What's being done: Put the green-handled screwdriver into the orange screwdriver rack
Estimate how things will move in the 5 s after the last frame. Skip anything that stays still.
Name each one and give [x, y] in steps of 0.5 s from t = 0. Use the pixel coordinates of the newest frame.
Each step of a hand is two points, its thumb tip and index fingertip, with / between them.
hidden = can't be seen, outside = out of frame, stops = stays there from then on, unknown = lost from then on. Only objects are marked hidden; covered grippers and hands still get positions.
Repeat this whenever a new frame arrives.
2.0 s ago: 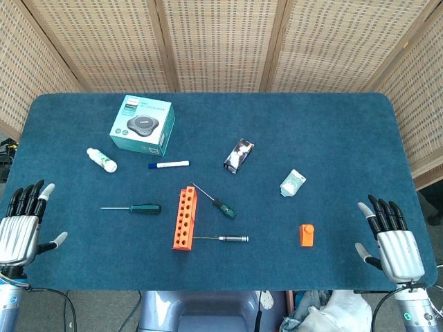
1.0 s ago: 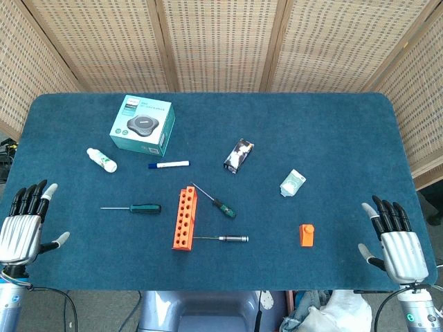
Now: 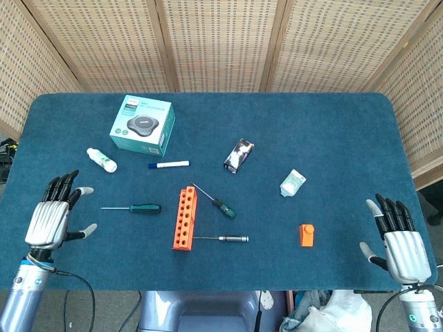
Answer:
green-handled screwdriver: [133, 208] [133, 208] [133, 208] [133, 208] [133, 208] [133, 208] [133, 210] [134, 204] [142, 192] [159, 182] [175, 181]
left robot hand: [96, 225]/[92, 190] [124, 225]/[126, 195] [135, 222]/[138, 198] [139, 217]/[141, 197] [143, 214]/[144, 195] [147, 216]/[148, 199] [150, 217]/[150, 203] [150, 209]/[149, 197] [154, 196]/[150, 183] [163, 186]/[156, 172] [179, 185]/[173, 171]

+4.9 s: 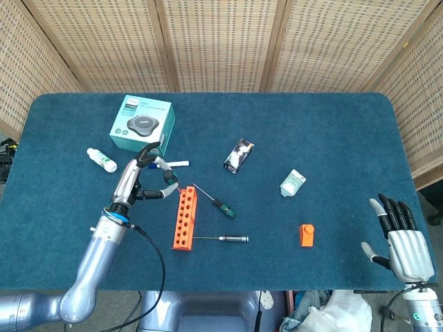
green-handled screwdriver: [173, 181] [184, 183] [185, 185] [184, 187] [183, 191] [182, 195] [182, 197] [183, 196] [185, 195] stops
left robot hand: [177, 185]/[170, 171] [188, 187]/[182, 173] [190, 190]/[184, 176] [188, 191]/[182, 177] [188, 196]/[182, 183] [186, 200]/[180, 188] [186, 202]/[180, 190] [188, 202]/[182, 189] [188, 199]/[184, 182] [181, 194]/[179, 170] [149, 187]/[144, 160]

